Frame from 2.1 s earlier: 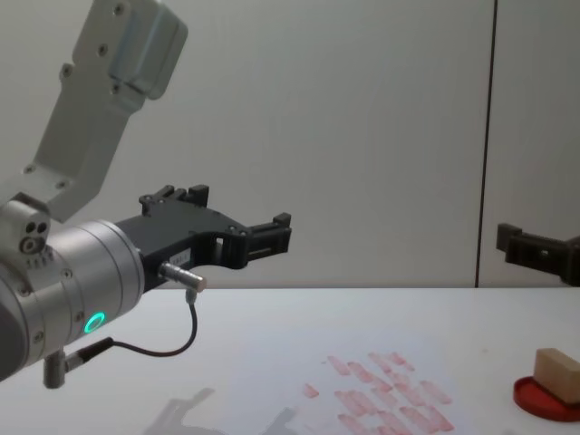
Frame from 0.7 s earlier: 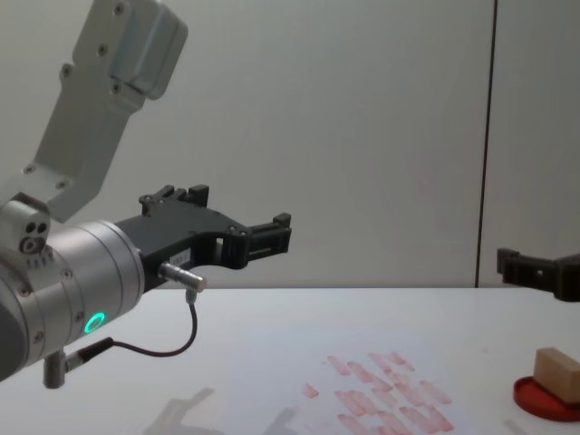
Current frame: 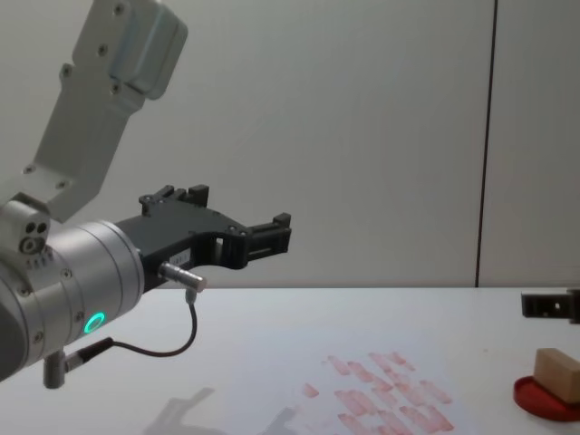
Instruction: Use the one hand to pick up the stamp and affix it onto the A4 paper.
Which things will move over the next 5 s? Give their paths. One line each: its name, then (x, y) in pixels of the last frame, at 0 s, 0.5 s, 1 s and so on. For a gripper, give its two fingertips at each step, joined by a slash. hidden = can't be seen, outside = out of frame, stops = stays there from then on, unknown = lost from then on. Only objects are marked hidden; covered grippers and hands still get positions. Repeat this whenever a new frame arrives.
wooden stamp: (560, 375) (560, 375) (561, 377) (563, 383) (554, 368) (528, 320) (490, 300) (433, 323) (377, 345) (357, 352) (346, 356)
robot's right gripper: (522, 305)/outside (527, 340)/outside (535, 362)/(555, 361) (542, 375)/(559, 374) (542, 382)/(559, 380) (519, 325)/(535, 322) (459, 264)/(474, 259) (376, 310)/(390, 304) (344, 343)/(359, 337) (342, 332)/(356, 326) (327, 344)/(341, 337)

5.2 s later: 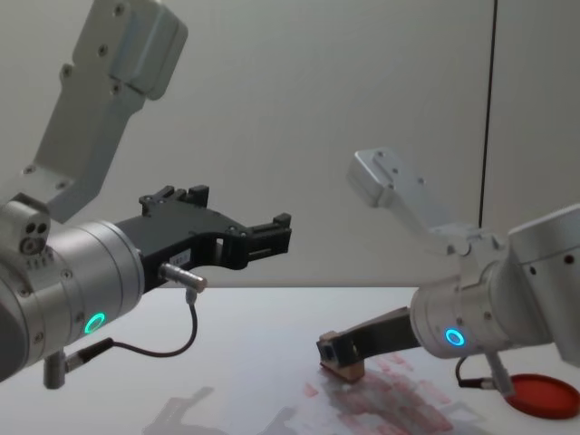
wooden stamp: (342, 357) (341, 360) (341, 364) (343, 366) (346, 362) (349, 303) (385, 287) (430, 285) (478, 294) (532, 346) (552, 372)
robot's right gripper: (321, 349)/(335, 342) (319, 358)/(333, 352) (322, 365)/(336, 359) (326, 373)/(339, 367) (329, 371)/(342, 365) (332, 304)/(345, 299) (340, 203)/(355, 199) (392, 209)/(407, 206) (458, 291)/(474, 288) (512, 337)/(528, 333) (525, 362)/(548, 357)

